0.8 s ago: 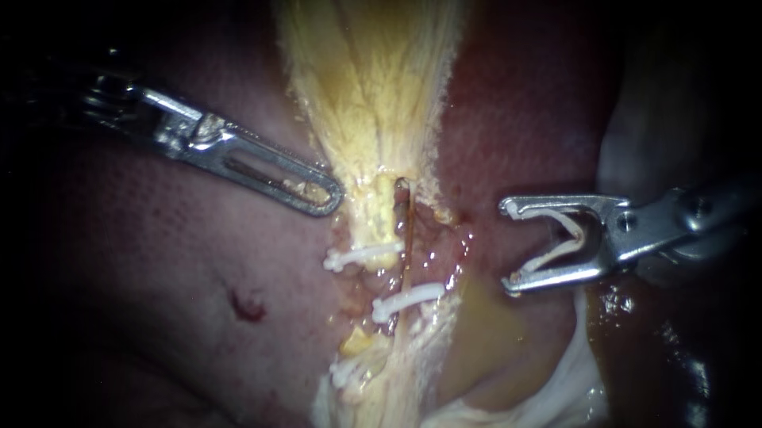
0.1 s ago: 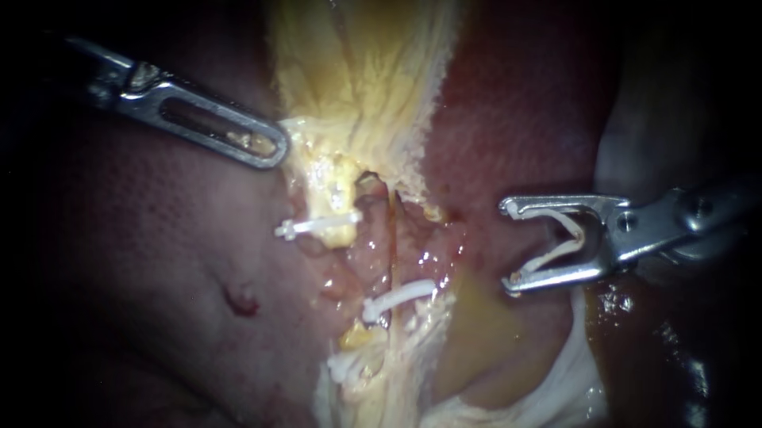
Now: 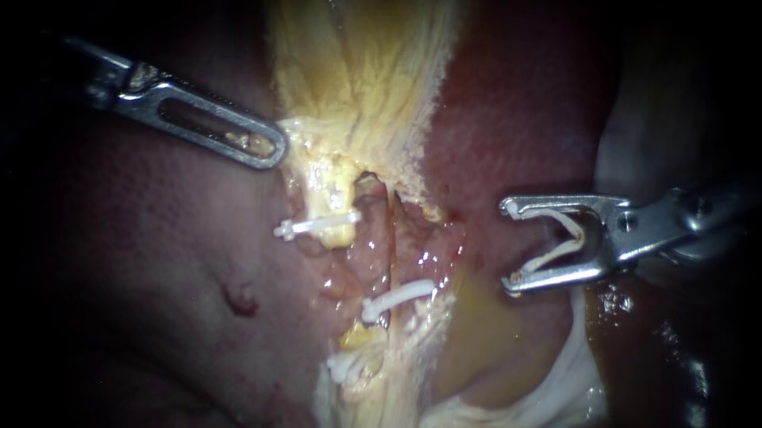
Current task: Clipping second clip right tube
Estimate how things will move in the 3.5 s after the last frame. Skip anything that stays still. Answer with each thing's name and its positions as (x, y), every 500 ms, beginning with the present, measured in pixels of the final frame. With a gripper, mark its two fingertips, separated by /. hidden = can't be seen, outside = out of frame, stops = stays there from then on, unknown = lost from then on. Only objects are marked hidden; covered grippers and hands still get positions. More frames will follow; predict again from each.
white surgical clip: (549, 241) (503, 259) (457, 274) (421, 279) (402, 295) (402, 319) (402, 321) (405, 311)
right gripper: (502, 204)/(504, 287) (461, 228)/(460, 300) (421, 247)/(418, 311) (385, 253)/(384, 315) (362, 272)/(366, 334) (357, 297)/(368, 361) (356, 304)/(368, 361) (356, 308)/(363, 336)

